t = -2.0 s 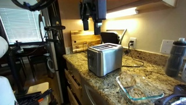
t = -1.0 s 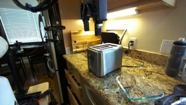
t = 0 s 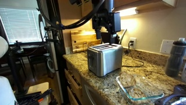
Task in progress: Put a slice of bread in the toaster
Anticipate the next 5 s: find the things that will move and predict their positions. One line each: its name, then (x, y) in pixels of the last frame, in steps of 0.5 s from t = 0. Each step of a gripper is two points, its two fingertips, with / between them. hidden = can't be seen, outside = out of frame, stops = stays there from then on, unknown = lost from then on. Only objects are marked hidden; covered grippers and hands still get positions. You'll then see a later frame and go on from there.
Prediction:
gripper: (111, 44)/(99, 40) (114, 50)/(102, 45) (115, 57)/(104, 52) (117, 62)/(107, 56) (122, 66)/(112, 59) (128, 67)/(117, 60) (128, 67)/(117, 61) (134, 75)/(123, 67) (137, 77)/(126, 68) (135, 78)/(124, 69) (132, 79)/(121, 71)

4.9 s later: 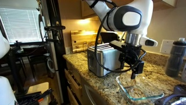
slice of bread: (128, 80) (128, 80) (128, 80) (129, 81) (130, 78) (129, 71) (126, 63) (126, 60) (127, 56) (125, 52) (116, 46)
gripper: (132, 79)/(122, 70) (131, 81)/(121, 72) (129, 82)/(123, 76) (127, 80)/(125, 79) (128, 78)/(127, 77) (128, 69)/(127, 68) (124, 62)/(122, 61) (123, 58)/(121, 57) (125, 55)/(123, 54) (123, 51)/(121, 50) (108, 41)/(107, 41)

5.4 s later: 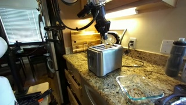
slice of bread: (109, 41) (108, 41) (107, 41) (106, 40) (105, 39) (105, 40) (104, 42) (100, 42) (97, 42) stops
gripper: (106, 39)/(105, 39) (105, 39)/(104, 39) (105, 39)/(104, 39) (105, 37)/(104, 37) (103, 37)/(102, 37) (103, 39)/(102, 39) (103, 40)/(102, 40) (99, 41)/(98, 40) (95, 40)/(94, 40) stops

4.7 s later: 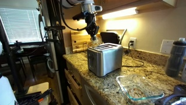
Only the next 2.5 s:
slice of bread: (96, 42) (98, 42) (99, 44) (100, 46) hidden hidden
gripper: (95, 40)/(94, 40) (96, 40)/(95, 40) (98, 42)/(97, 42) (100, 43)/(98, 43) stops

